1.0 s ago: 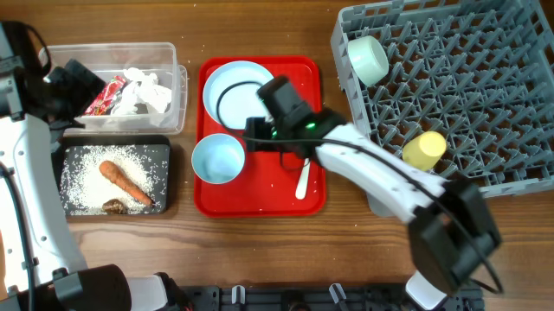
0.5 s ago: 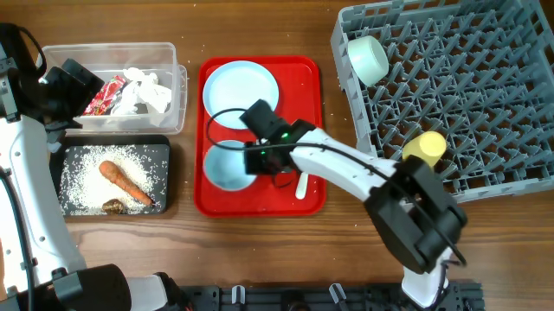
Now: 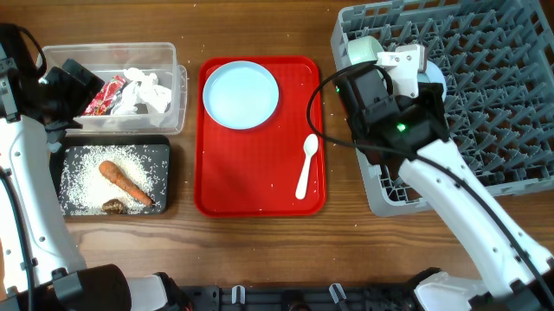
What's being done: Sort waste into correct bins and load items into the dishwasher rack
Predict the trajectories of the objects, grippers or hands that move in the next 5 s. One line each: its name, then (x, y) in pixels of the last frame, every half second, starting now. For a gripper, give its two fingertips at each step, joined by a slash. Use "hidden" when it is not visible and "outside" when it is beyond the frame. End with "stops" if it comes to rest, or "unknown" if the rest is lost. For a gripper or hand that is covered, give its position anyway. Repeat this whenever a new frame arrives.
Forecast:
light blue bowl: (423, 85) (416, 86) (404, 89) (388, 108) (384, 112) (384, 112) hidden hidden (384, 112) stops
light blue plate: (241, 95) (241, 95) (241, 95) (241, 95) (242, 97) (256, 99) (307, 77) (355, 67) (404, 57) (423, 54) (423, 54)
robot's right gripper: (440, 86)/(440, 86) (429, 81)/(429, 81) (406, 94)/(419, 88) (314, 96)/(357, 79) (268, 104)/(287, 111) (283, 123)/(284, 123) (414, 59)/(414, 59) (459, 16)/(459, 16) (393, 61)/(443, 49) (280, 175)/(310, 179) (297, 161)/(307, 165)

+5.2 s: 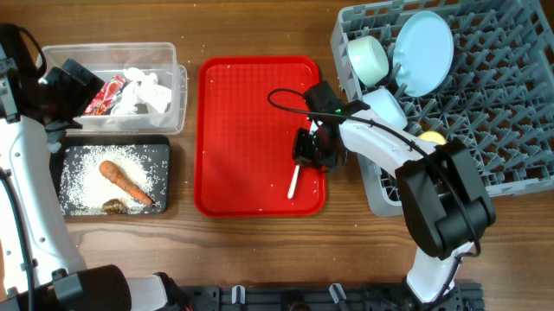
white plastic spoon: (299, 167) hidden (415, 117) stops
robot's left gripper: (65, 127)/(95, 86) (65, 127)/(95, 86) (65, 127)/(95, 86) (65, 127)/(95, 86) (65, 127)/(95, 85) (65, 127)/(95, 85) (87, 105)/(126, 68) (130, 161)/(165, 153) (135, 172)/(168, 159) stops
robot's right gripper: (298, 164)/(299, 164) (419, 111)/(422, 111) (445, 98)/(456, 97) (431, 115)/(497, 102) (413, 142)/(474, 127) (384, 163)/(427, 156) stops

